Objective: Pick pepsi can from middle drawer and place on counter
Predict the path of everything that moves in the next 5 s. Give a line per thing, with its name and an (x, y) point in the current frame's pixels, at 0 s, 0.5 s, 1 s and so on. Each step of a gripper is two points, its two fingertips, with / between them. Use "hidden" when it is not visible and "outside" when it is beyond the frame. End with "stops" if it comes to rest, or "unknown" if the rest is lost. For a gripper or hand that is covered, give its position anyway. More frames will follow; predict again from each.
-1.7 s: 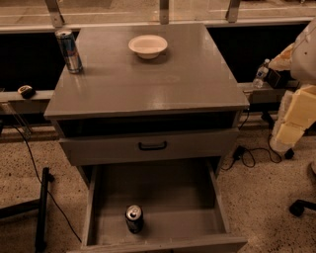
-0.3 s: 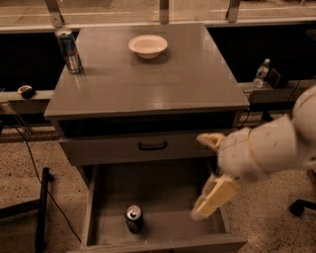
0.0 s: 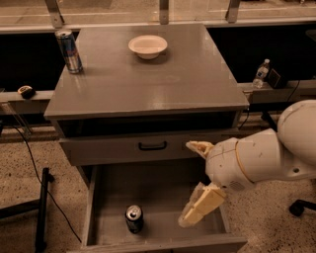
robot gripper: (187, 144)/(182, 224) (186, 144)/(180, 224) (180, 150)/(175, 226) (172, 159)/(168, 231) (164, 167)/(161, 235) (147, 174)/(148, 235) (140, 181)/(143, 239) (138, 182)/(140, 237) (137, 184)/(138, 237) (134, 190)/(134, 234) (131, 196)/(130, 227)

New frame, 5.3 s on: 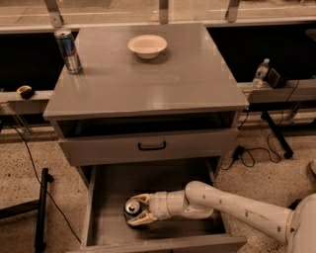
dark blue pepsi can: (133, 214) (135, 211) (146, 203) (169, 188) (207, 176) (202, 165) (191, 132) (190, 97) (200, 73) (198, 72) (196, 72)
robot gripper: (130, 199)/(128, 223) (131, 196)/(130, 224) (141, 186)/(141, 219) (166, 170)/(162, 203) (210, 156)/(197, 184) (205, 145)/(192, 171) (193, 112)/(179, 138) (194, 77)/(178, 102) (205, 54)/(187, 74) (203, 56)/(185, 73) (201, 57)/(184, 73)

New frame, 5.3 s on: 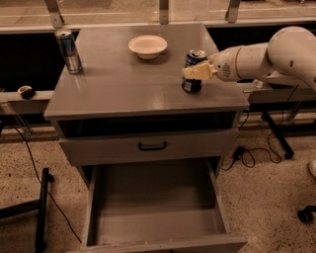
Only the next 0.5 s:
robot gripper: (200, 58)/(183, 72) (208, 51)/(180, 78)

